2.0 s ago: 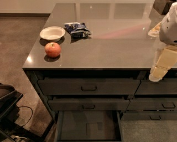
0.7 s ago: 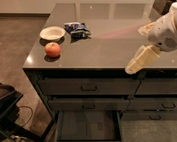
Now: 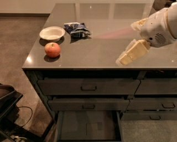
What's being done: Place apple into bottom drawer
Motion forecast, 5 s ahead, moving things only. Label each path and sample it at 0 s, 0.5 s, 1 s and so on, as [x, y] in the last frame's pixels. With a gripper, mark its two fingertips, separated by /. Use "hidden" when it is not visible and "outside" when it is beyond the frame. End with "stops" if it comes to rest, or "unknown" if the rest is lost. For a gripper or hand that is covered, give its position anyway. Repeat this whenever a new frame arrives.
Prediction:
robot gripper: [118, 63]/[132, 26] [112, 65]/[129, 30] [90, 64]/[110, 33] [76, 62]/[97, 33] [74, 61]/[94, 32] [70, 60]/[88, 31] [66, 60]/[83, 30] [59, 59]/[74, 30] [48, 57]/[61, 31] [48, 58]/[61, 32] [45, 59]/[58, 34]

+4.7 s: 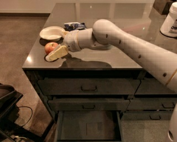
red apple: [53, 50] [53, 50] [53, 50] [52, 50] [52, 51] [52, 51] [53, 52] [56, 55] [61, 65] [67, 73] [78, 77]
robot gripper: [47, 59]/[60, 33] [44, 60]/[56, 35] [43, 60]/[55, 35] [42, 55]/[50, 39] [42, 53]/[49, 40] [43, 53]/[48, 41] [43, 53]/[49, 42] [46, 57]/[52, 45] [50, 67]/[58, 54] [55, 76]/[66, 62] [65, 80]/[78, 65]

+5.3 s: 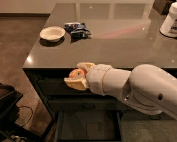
red apple: [78, 77] [81, 88] [85, 107] [78, 117] [77, 119] [79, 117] [84, 113] [87, 113] [88, 114] [88, 116] [93, 121]
robot gripper: [65, 80]/[78, 65] [69, 90]/[82, 77] [74, 110]/[87, 97] [68, 120]/[80, 107] [67, 122]/[79, 109] [69, 119]/[81, 108] [76, 114]/[85, 105] [79, 114]/[88, 105] [81, 115]/[88, 106] [81, 116]/[89, 108] [86, 121]/[94, 114]

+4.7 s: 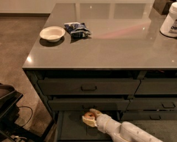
red apple: [90, 117] [94, 123] [96, 125] [97, 125] [98, 122] [99, 122] [99, 123] [99, 124] [98, 124] [97, 125] [97, 126]
robot gripper: [83, 117]/[91, 110] [88, 122]/[96, 116] [90, 123]/[98, 119] [91, 123]/[99, 119] [93, 118]/[101, 116] [94, 118]/[102, 117] [95, 119]/[102, 118] [95, 120]/[102, 119] [94, 120]/[101, 119] [93, 121]/[101, 121] [93, 121]/[101, 121]

